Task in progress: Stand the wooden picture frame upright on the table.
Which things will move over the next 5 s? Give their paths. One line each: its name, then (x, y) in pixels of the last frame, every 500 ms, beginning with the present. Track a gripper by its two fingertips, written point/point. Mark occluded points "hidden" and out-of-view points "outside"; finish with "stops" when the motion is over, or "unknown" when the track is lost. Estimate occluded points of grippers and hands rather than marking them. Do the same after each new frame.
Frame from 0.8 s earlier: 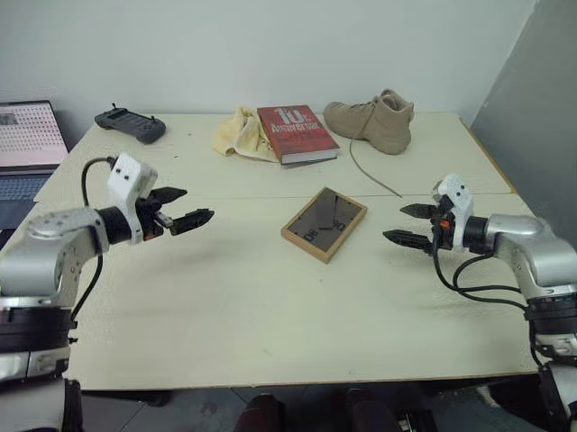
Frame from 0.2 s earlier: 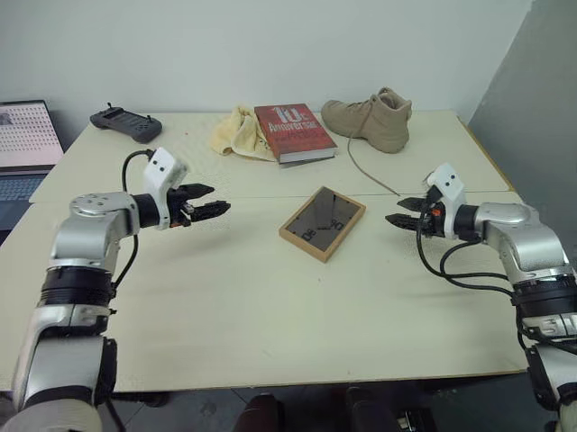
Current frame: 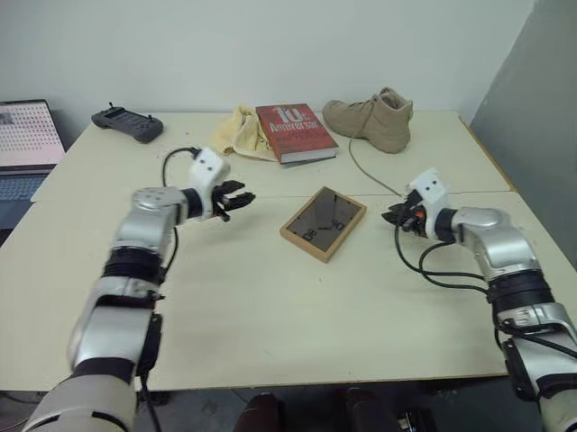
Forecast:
wooden picture frame: (324, 224) (316, 223) (304, 245) (294, 276) (292, 285) (290, 286) (284, 283) (286, 249) (288, 198) (283, 202) (278, 206)
left gripper: (256, 196)/(245, 185) (290, 210)/(288, 208) (275, 245)/(273, 243) (257, 288)/(254, 286) (242, 302)/(237, 303) (244, 303)/(237, 308) (268, 294)/(259, 302) (272, 262)/(265, 269) (276, 213)/(270, 219) (271, 215)/(265, 220) (265, 216)/(260, 221)
right gripper: (381, 215)/(389, 208) (350, 214)/(352, 212) (335, 239)/(337, 237) (325, 271)/(327, 269) (333, 277)/(335, 275) (331, 276)/(332, 274) (313, 268)/(315, 266) (317, 223)/(319, 219) (312, 177)/(317, 169) (313, 187)/(321, 169) (314, 197)/(326, 169)

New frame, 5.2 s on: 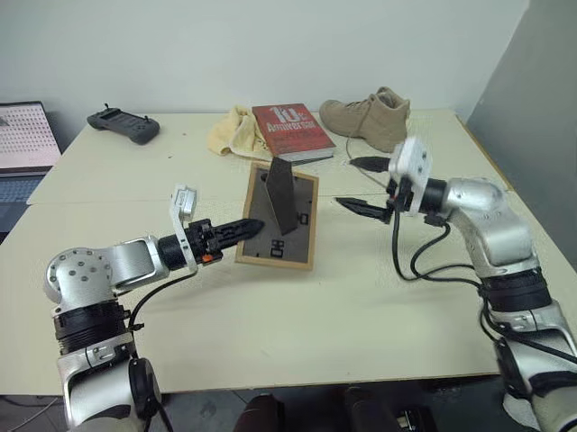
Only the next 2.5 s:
wooden picture frame: (279, 215) (298, 240) (300, 236) (287, 198) (287, 198) (294, 200)
left gripper: (265, 223)/(260, 229) (281, 245)/(275, 250) (284, 236)/(278, 242) (240, 213)/(231, 216) (264, 264)/(230, 246) (262, 267)/(229, 248)
right gripper: (334, 199)/(349, 162) (309, 193)/(323, 231) (316, 205)/(323, 223) (299, 190)/(306, 207) (289, 228)/(296, 221) (290, 242)/(301, 228)

